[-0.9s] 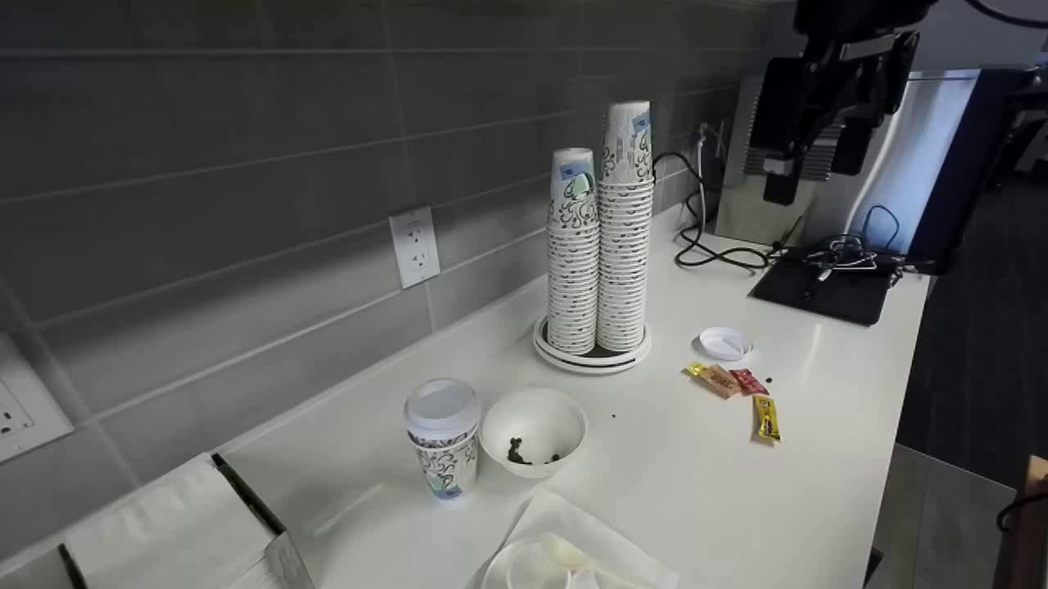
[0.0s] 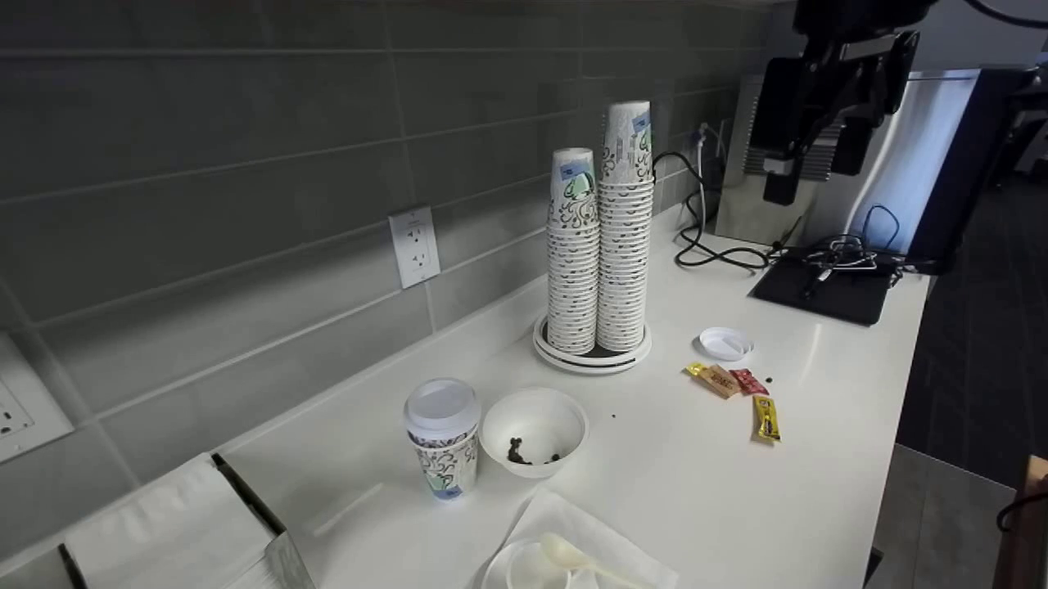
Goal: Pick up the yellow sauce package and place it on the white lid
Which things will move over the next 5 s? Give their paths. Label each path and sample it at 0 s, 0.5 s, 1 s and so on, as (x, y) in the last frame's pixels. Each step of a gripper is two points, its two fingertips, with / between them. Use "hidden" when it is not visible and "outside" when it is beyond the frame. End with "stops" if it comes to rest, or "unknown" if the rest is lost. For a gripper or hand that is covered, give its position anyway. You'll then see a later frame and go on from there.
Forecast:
gripper: (841, 171)/(778, 198) (848, 198)/(795, 224) (824, 262)/(784, 281) (802, 309)/(765, 322) (804, 330)/(765, 342) (789, 322)/(752, 334) (746, 318)/(716, 331) (719, 339)/(689, 352) (712, 357)/(682, 370) (700, 365)/(682, 373) (695, 367)/(690, 369)

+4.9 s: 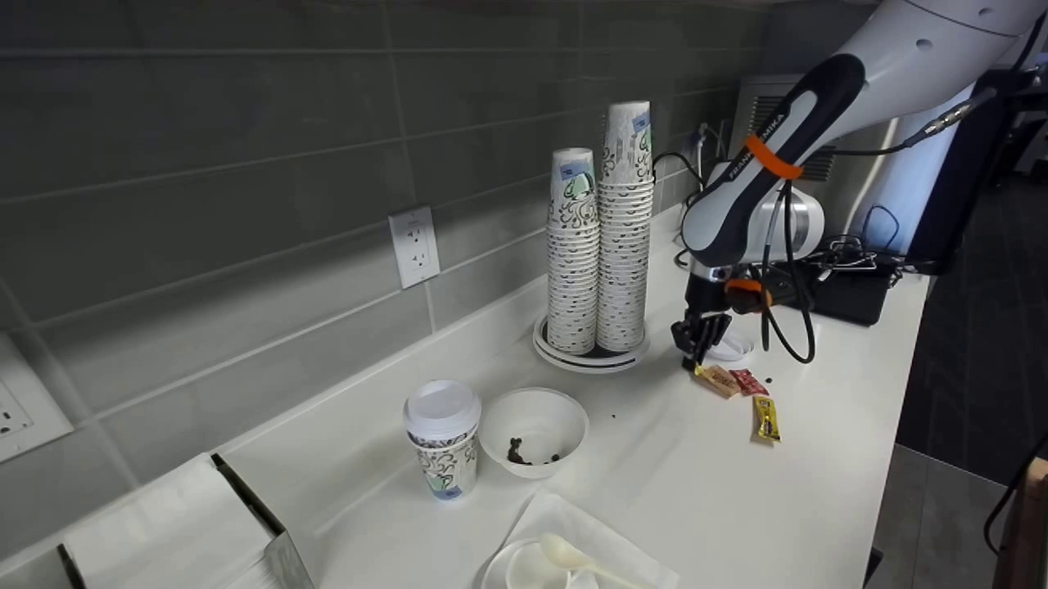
yellow sauce packet: (712, 380) (715, 380) (718, 375) (728, 345) (742, 328) (751, 323) (747, 327) (740, 335) (731, 347) stops
brown sugar packet: (720, 381) (725, 381) (732, 378) (755, 368) (764, 376) stops
gripper: (696, 367)/(689, 369) (692, 369)/(692, 369) (695, 365)/(694, 365) (709, 335)/(708, 335) (722, 318)/(722, 318) (735, 311)/(734, 311) (732, 314)/(732, 314) (731, 316)/(730, 316) (736, 318)/(715, 313) (752, 312)/(706, 306) (793, 320)/(743, 328)

